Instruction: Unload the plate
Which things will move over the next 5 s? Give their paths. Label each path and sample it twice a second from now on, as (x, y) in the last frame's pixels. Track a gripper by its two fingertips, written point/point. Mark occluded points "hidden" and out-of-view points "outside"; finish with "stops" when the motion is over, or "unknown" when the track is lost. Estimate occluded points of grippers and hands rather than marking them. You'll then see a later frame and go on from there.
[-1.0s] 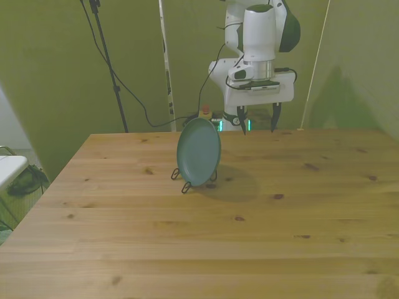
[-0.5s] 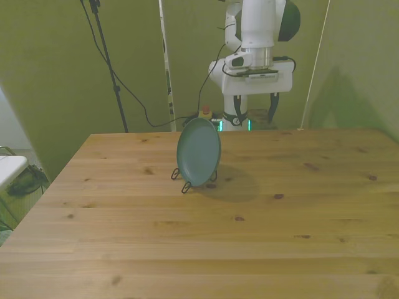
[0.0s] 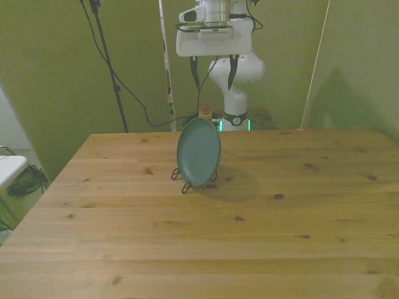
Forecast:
green plate: (199, 152) (199, 152) (199, 152) (199, 152) (199, 152) (199, 152) (199, 152) (199, 152) (195, 151) (185, 143) (168, 133)
gripper: (203, 90)/(230, 89) (182, 100)/(209, 95) (179, 108)/(206, 99) (191, 129)/(215, 113) (213, 128)/(235, 110) (193, 135)/(217, 120) (204, 136)/(223, 124) (206, 134)/(218, 126) (205, 128)/(205, 127) (196, 118)/(196, 118) (180, 94)/(180, 94)

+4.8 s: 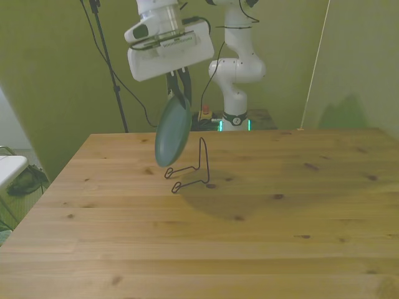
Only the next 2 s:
green plate: (173, 130) (160, 138) (166, 219) (158, 226) (149, 233)
gripper: (186, 104)/(186, 104) (188, 119)/(189, 119) (201, 207)/(202, 207) (192, 229)/(192, 229) (192, 230)/(198, 232)

